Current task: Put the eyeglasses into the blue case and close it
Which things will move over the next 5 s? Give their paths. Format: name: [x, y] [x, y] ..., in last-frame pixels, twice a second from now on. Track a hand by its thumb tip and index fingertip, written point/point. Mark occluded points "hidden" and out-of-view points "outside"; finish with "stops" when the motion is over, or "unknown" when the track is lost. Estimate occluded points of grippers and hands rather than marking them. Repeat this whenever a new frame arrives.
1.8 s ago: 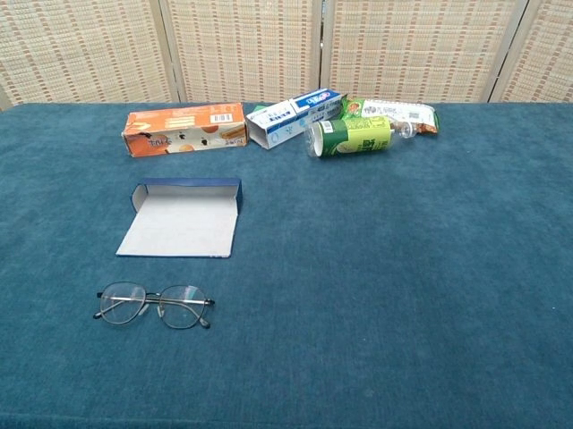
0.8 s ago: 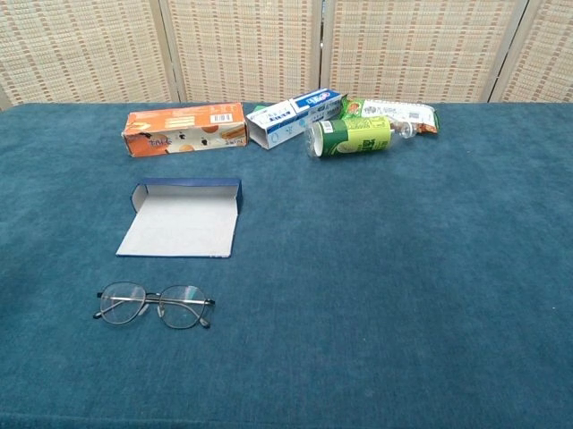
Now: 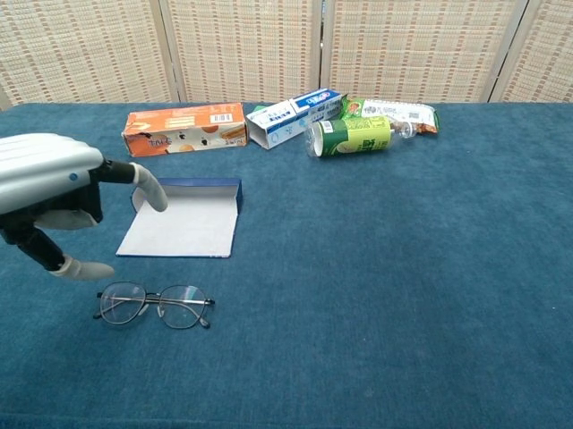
wire-frame eyeglasses: [154, 305] [154, 305] [154, 305] [149, 304] [131, 298] [130, 298] [129, 297] [128, 292] [149, 244] [174, 216] [183, 209]
five-fingered robot hand: [112, 272]/[162, 208] [144, 299]/[192, 240] [159, 312]/[203, 254] [151, 307]/[190, 253] [129, 304]/[161, 264] [126, 300]/[142, 279] [128, 293]/[131, 285] [126, 286]/[125, 280] [147, 241]/[144, 234] [175, 214]/[172, 207] [185, 205]/[183, 198]

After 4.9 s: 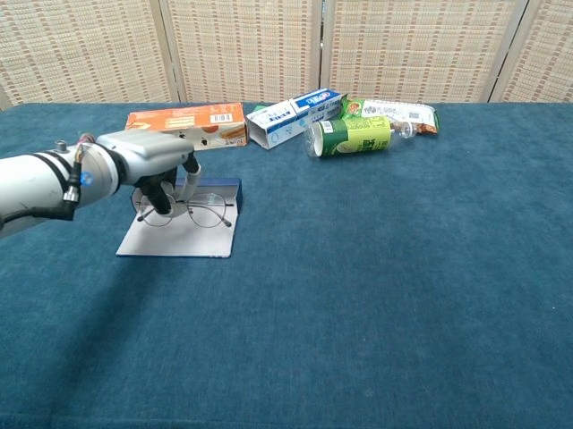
wire-frame eyeglasses: [184, 210] [181, 203] [186, 201] stops
five-fingered robot hand: [185, 206]/[183, 199] [184, 201]/[183, 193] [181, 196]/[184, 188] [166, 194]/[191, 169] [157, 207]/[203, 149] [161, 231]/[198, 165] [158, 248]/[198, 173] [157, 255]/[197, 183] [154, 259]/[194, 189] [151, 259]/[190, 192] [150, 257]/[188, 191]

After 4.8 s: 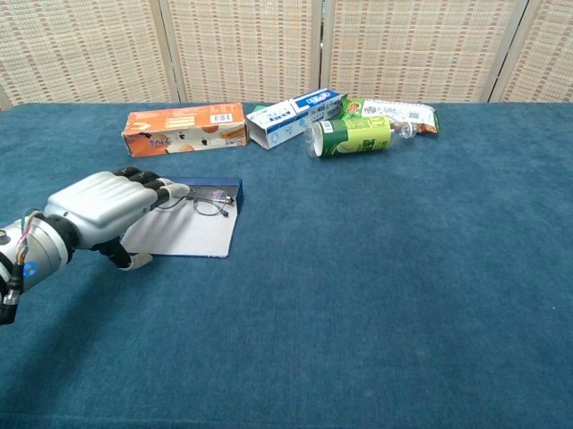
wire-frame eyeglasses: [190, 200] [190, 199] [197, 193] [205, 183] [205, 183] [205, 183] [205, 183] [196, 188] [178, 198] [166, 197] hidden
blue glasses case: [181, 216] [181, 215] [187, 207] [200, 189] [201, 187] [201, 188] [200, 188] [192, 191] [173, 199] [161, 196] [160, 184]
five-fingered robot hand: [150, 257]/[188, 191] [150, 257]/[188, 191] [155, 244]/[189, 177] [164, 214]/[190, 147] [177, 198]/[192, 147] [184, 206]/[190, 186] [182, 202]/[182, 194] [170, 199]/[169, 191] [150, 195]/[151, 187] [140, 188]/[141, 180] [146, 169]/[148, 161]

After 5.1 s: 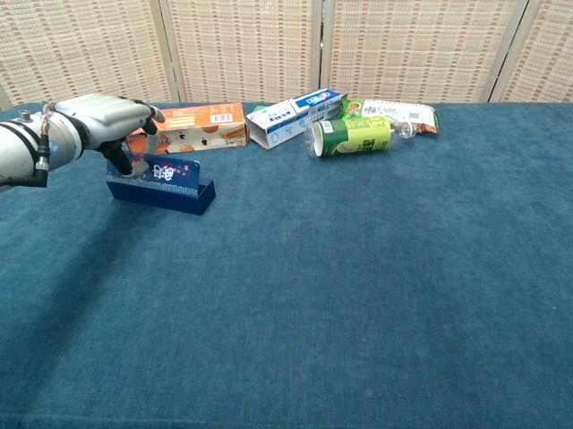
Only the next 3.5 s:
five-fingered robot hand: [147, 165]/[149, 156] [141, 169]/[159, 138] [142, 164]/[166, 116] [142, 186]/[174, 140] [145, 197]/[170, 163] [147, 196]/[171, 152] [91, 171]/[108, 106] outside

